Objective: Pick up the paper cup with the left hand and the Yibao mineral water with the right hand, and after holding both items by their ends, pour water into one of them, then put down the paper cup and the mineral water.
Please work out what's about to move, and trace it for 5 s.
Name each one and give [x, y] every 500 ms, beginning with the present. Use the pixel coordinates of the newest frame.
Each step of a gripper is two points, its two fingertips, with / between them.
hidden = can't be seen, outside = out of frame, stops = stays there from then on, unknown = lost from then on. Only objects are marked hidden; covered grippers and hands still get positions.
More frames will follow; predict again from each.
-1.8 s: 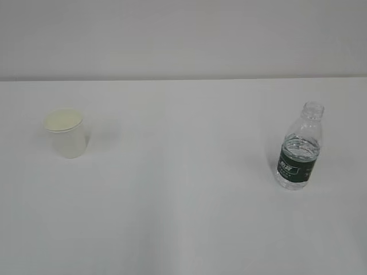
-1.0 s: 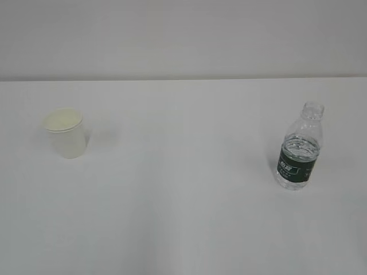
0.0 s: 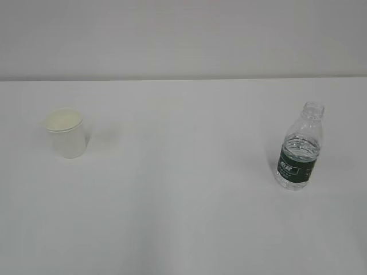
robot's left gripper: outside outside outside outside outside outside outside outside outside outside outside/[4, 84]

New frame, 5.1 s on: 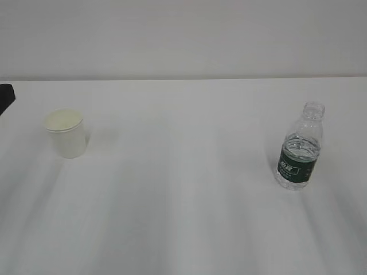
robot's left gripper: outside/[8, 87] outside/[11, 95] outside/[19, 129] [1, 126]/[27, 127] outside/[26, 122] [19, 148]/[44, 153] [26, 151]/[49, 157] stops
robot's right gripper: outside outside [349, 131]/outside [334, 143]/[363, 137] [316, 177]/[342, 171] [310, 182]/[335, 175] [299, 185]/[323, 179] [296, 185]/[332, 177] [290, 176]/[325, 169] [282, 172]/[315, 168] [277, 169]/[310, 168]

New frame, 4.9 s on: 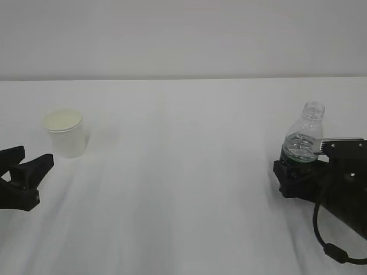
clear water bottle with green label: [300, 148] [302, 147] [302, 147] [302, 147] [303, 145] [305, 144] [305, 144] [302, 144] [301, 147] [304, 151] [310, 150]
robot's right gripper: [278, 169]/[310, 167] [276, 161]/[308, 160] [275, 161]/[308, 158] [275, 157]/[308, 154] [276, 158]/[307, 155] [279, 157]/[305, 155] [280, 157]/[304, 155] [280, 158]/[302, 155] [276, 160]/[298, 154] [281, 166]/[303, 159] [286, 162]/[309, 155]

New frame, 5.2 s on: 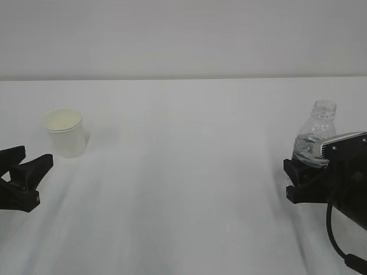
clear water bottle with green label: [312, 150] [313, 152] [318, 135] [318, 139] stops
robot's left gripper: [27, 151]/[49, 157] [27, 151]/[49, 157] [27, 151]/[49, 157] [29, 144]/[51, 150] [37, 149]/[67, 157] [28, 147]/[55, 152] [26, 143]/[60, 150] [42, 148]/[72, 154] [50, 149]/[79, 153] [55, 141]/[84, 144] [57, 144]/[85, 147]
robot's right gripper: [288, 166]/[310, 159] [289, 168]/[310, 162] [291, 151]/[313, 145] [291, 156]/[312, 150] stops

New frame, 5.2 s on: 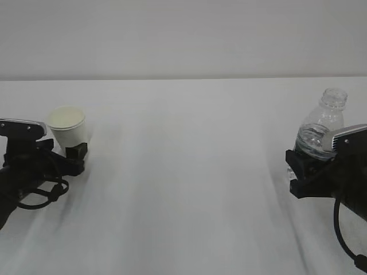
white paper cup: [69, 131] [69, 130] [71, 128] [69, 127] [71, 126] [72, 126] [71, 125] [71, 125] [71, 124] [75, 124] [88, 124]
robot's left gripper: [54, 143]/[82, 146] [57, 129]/[85, 131] [61, 128]/[88, 131] [59, 132]/[84, 133] [62, 130]/[89, 133] [62, 124]/[90, 126] [61, 123]/[89, 125] [60, 123]/[85, 124] [62, 123]/[84, 124] [66, 123]/[87, 125] [82, 122]/[100, 126]

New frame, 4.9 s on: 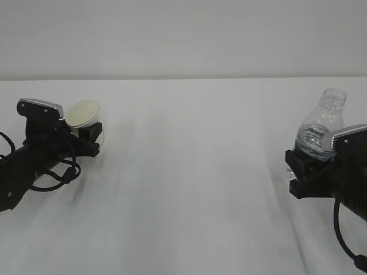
white paper cup: [86, 124] [96, 124] [113, 126] [125, 139] [133, 156] [153, 170] [173, 179] [181, 175] [205, 161] [215, 166] [216, 170]
clear water bottle with green label: [317, 140] [317, 140] [317, 140] [317, 141] [316, 141] [314, 141] [308, 144] [301, 147] [301, 152] [311, 148] [316, 144]
robot's left gripper: [80, 122]/[99, 126] [91, 121]/[108, 126] [109, 120]/[124, 127] [128, 131]/[139, 141] [130, 149]/[137, 163] [155, 162]/[161, 179] [176, 172]/[181, 193] [182, 166]/[188, 187] [209, 152]/[214, 174] [218, 157]/[224, 179] [219, 161]/[223, 184]
robot's right gripper: [289, 157]/[310, 151] [289, 157]/[310, 151] [289, 157]/[310, 150] [289, 157]/[310, 150] [289, 157]/[310, 150] [289, 157]/[310, 150] [283, 160]/[303, 151] [277, 163]/[297, 152] [278, 168]/[297, 157] [287, 168]/[307, 156] [297, 152]/[319, 142]

